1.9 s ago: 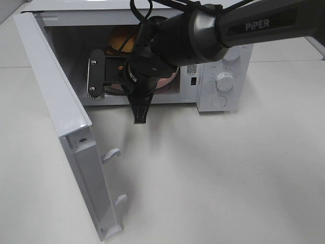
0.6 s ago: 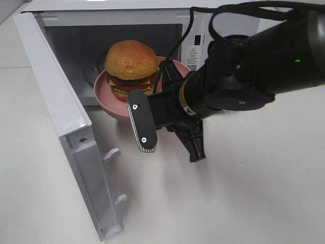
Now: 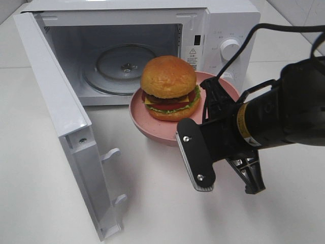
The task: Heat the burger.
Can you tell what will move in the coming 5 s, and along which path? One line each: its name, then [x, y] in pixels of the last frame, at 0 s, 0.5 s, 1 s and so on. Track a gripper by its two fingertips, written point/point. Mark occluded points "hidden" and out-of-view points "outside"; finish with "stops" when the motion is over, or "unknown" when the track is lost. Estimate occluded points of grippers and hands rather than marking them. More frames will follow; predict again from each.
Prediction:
pink plate: [185, 108] [229, 121] [272, 136] [309, 153] stops
burger: [170, 88] [212, 97] [264, 112] [307, 131] stops
right gripper: [204, 120]/[206, 130] [248, 134]/[250, 144] [275, 150]/[275, 160] [289, 163]/[284, 172] [284, 160]/[279, 168] [286, 159]/[271, 172] [291, 159]/[259, 181] [295, 137]/[254, 145] outside outside outside

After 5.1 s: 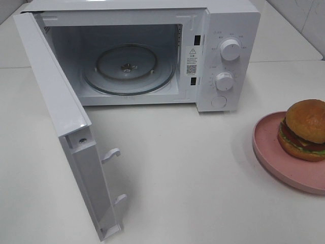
white microwave door: [67, 123] [67, 123] [67, 123] [67, 123] [67, 123] [96, 103] [117, 66] stops
left gripper: outside outside outside outside [35, 112]/[24, 102] [73, 110]/[62, 99] [119, 92]/[107, 84] [153, 83]/[137, 77] [188, 66]/[161, 70] [188, 74]/[157, 73] [163, 95]/[137, 101]

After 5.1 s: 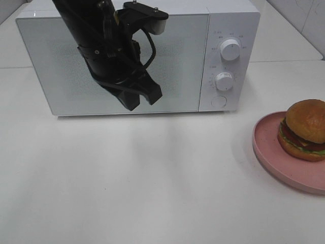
left gripper: [157, 99]/[133, 108] [118, 103]/[95, 111] outside outside outside outside outside outside outside outside outside

